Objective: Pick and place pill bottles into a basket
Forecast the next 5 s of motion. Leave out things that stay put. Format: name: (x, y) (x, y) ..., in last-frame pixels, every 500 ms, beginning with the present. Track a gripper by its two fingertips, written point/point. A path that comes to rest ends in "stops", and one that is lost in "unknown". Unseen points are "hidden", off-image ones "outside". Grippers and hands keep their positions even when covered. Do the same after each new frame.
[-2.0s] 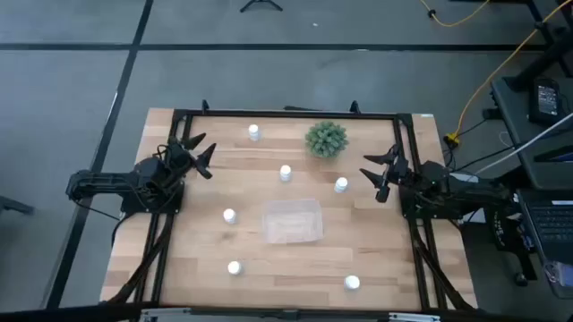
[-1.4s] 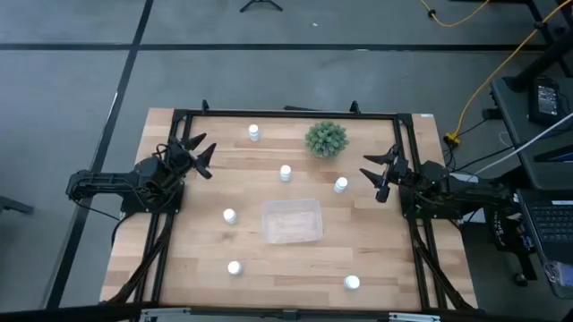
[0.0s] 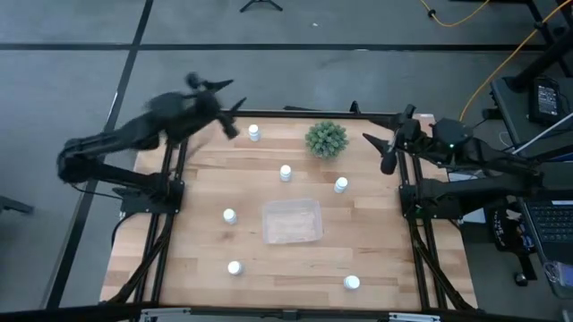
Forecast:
white pill bottle: (254, 133) (254, 133) (254, 133) hidden (254, 133) hidden hidden (283, 131) (294, 196) (273, 217) (278, 220)
robot's left gripper: (235, 81)/(247, 97) (250, 108)/(260, 125) (247, 111)/(259, 125) (248, 123)/(261, 136) (251, 126)/(262, 138) (251, 127)/(259, 135) (255, 127)/(260, 133) (279, 127)/(281, 134) (291, 190)/(291, 199) (271, 207)/(270, 217) (271, 206)/(271, 215)
robot's right gripper: (362, 135)/(368, 121) (355, 149)/(360, 136) (356, 150)/(360, 136) (356, 150)/(360, 136) (356, 150)/(360, 136) (356, 150)/(360, 136) (356, 150)/(360, 136) (356, 150)/(360, 136) (355, 150)/(359, 136) (355, 145)/(359, 131) (355, 152)/(357, 138)

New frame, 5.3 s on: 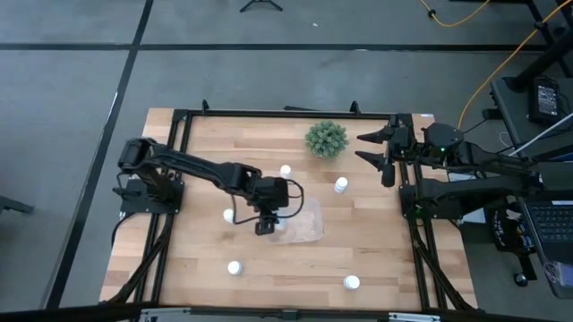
white pill bottle: (280, 222) hidden hidden hidden hidden (269, 210) stops
robot's left gripper: (279, 214)/(278, 222) (278, 212)/(278, 220) (274, 208)/(275, 216) (276, 199)/(277, 215) (291, 148)/(298, 166) (290, 131)/(300, 149) (290, 133)/(300, 151) (290, 134)/(301, 151) (289, 132)/(300, 149) (291, 135)/(300, 153) (293, 136)/(300, 155)
robot's right gripper: (355, 153)/(357, 138) (355, 155)/(356, 140) (355, 156)/(356, 142) (355, 156)/(356, 142) (357, 174)/(358, 161) (348, 193)/(349, 174) (339, 197)/(340, 177) (335, 189)/(338, 170) (326, 177)/(337, 162) (338, 179)/(352, 169) (322, 176)/(338, 171)

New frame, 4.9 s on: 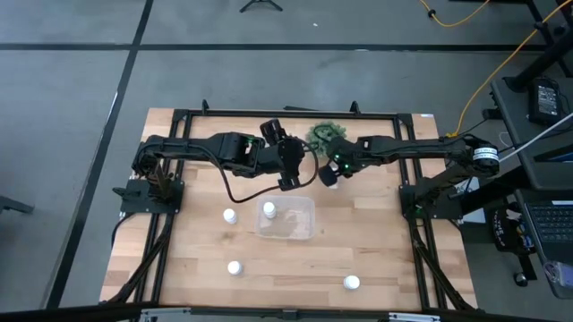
white pill bottle: (334, 180) (334, 180) (334, 180) (334, 180) (334, 180) (334, 179) (332, 177) (329, 169) (324, 159) (312, 150) (300, 153)
robot's left gripper: (294, 139)/(300, 159) (277, 104)/(287, 122) (260, 92)/(269, 111) (255, 97)/(263, 116) (256, 99)/(263, 118) (256, 99)/(264, 118) (258, 104)/(265, 124) (253, 98)/(262, 117) (262, 101)/(270, 121) (286, 123)/(289, 145) (290, 133)/(290, 156)
robot's right gripper: (323, 178)/(338, 172) (319, 182)/(335, 175) (324, 166)/(343, 161) (324, 176)/(343, 173) (325, 182)/(343, 180) (328, 184)/(342, 182) (325, 185)/(334, 183) (322, 178)/(329, 175) (326, 168)/(333, 163) (309, 157)/(316, 149) (296, 163)/(302, 154)

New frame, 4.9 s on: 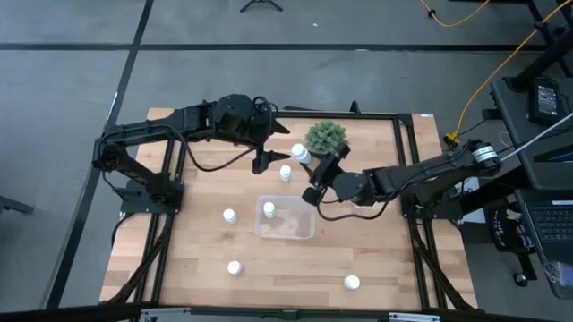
white pill bottle: (302, 154) (294, 151) (293, 149) (291, 148) (291, 149) (291, 150) (290, 148) (283, 138) (287, 160) (301, 182) (302, 198)
robot's left gripper: (290, 133)/(290, 156) (290, 135)/(290, 158) (289, 135)/(290, 158) (290, 137)/(290, 156) (291, 143)/(290, 158) (291, 144)/(290, 154) (291, 142)/(291, 153) (282, 129)/(283, 139) (290, 159)/(290, 169) (304, 180)/(306, 189) (300, 193)/(302, 202)
robot's right gripper: (300, 162)/(306, 154) (292, 159)/(298, 150) (291, 158)/(297, 149) (290, 156)/(296, 147) (289, 157)/(295, 147) (288, 158)/(295, 147) (286, 160)/(296, 143) (311, 158)/(325, 141) (368, 146)/(382, 130) (396, 137)/(407, 118) (399, 137)/(410, 118)

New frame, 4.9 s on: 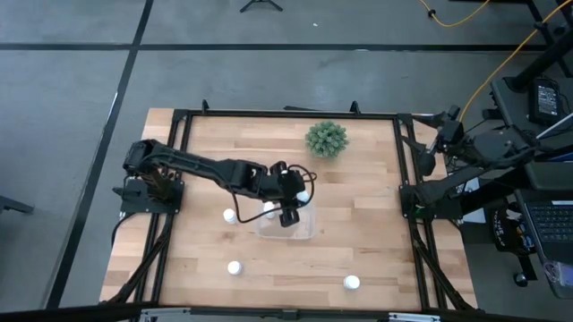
robot's left gripper: (301, 192)/(303, 201) (300, 202)/(302, 211) (301, 204)/(303, 213) (304, 206)/(305, 214) (305, 204)/(307, 213) (302, 198)/(305, 213) (306, 178)/(310, 193) (298, 141)/(307, 157) (294, 132)/(302, 149) (274, 112)/(284, 130) (265, 109)/(276, 127)
robot's right gripper: (399, 137)/(410, 118) (399, 137)/(409, 118) (398, 139)/(408, 119) (398, 139)/(408, 120) (398, 139)/(408, 120) (398, 139)/(408, 120) (398, 141)/(407, 121) (373, 149)/(383, 128) (318, 163)/(321, 144) (294, 162)/(297, 144) (285, 171)/(288, 153)

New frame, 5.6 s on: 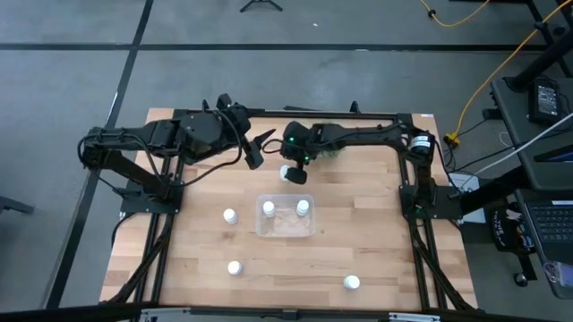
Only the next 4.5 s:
white pill bottle: (286, 174) (286, 174) (286, 174) (286, 172) (284, 165) (288, 171) (293, 181) (290, 193) (285, 207) (285, 212)
robot's right gripper: (285, 178)/(288, 161) (282, 178)/(285, 161) (283, 176)/(285, 164) (283, 173)/(284, 166) (281, 170)/(282, 162) (288, 166)/(289, 156) (295, 188)/(293, 178) (290, 197)/(289, 187) (283, 213)/(282, 203) (285, 217)/(284, 208)

